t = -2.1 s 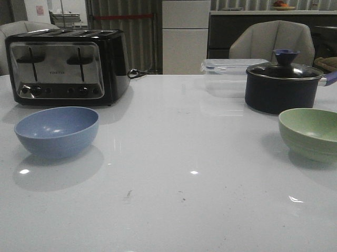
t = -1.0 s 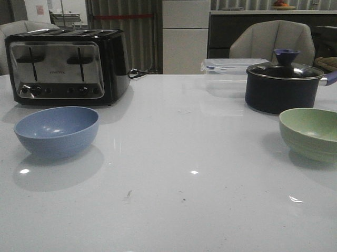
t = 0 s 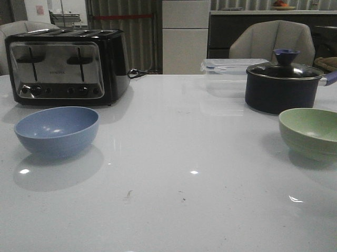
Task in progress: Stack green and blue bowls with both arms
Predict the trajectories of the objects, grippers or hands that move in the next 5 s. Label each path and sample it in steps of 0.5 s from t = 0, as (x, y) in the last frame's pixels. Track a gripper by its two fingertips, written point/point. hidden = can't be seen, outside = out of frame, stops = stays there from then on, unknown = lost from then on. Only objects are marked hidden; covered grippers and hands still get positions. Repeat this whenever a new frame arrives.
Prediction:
green bowl: (320, 135) (320, 135) (320, 135) (320, 135) (307, 121) (265, 117) (176, 164) stops
robot's left gripper: outside outside outside outside outside outside outside outside outside outside outside/(33, 125)
robot's right gripper: outside outside outside outside outside (290, 107)/(301, 107) (193, 149)/(215, 147) (206, 70)/(230, 66) (304, 75)/(328, 67) (315, 84)/outside (315, 84)/outside

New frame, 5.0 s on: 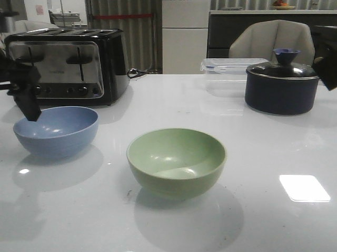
blue bowl: (56, 132) (57, 132) (64, 120) (83, 89) (130, 120) (176, 149) stops
robot's left gripper: outside/(30, 123) (18, 144)/(41, 146) (30, 131)/(38, 131) (63, 73)/(70, 74) (135, 103)/(142, 104) (140, 141)/(159, 144) (117, 67)/(139, 69) outside/(23, 40) outside outside outside
robot's right gripper: (315, 84)/outside (315, 84)/outside (315, 84)/outside (315, 84)/outside (315, 84)/outside (315, 84)/outside (315, 84)/outside (315, 84)/outside outside outside outside

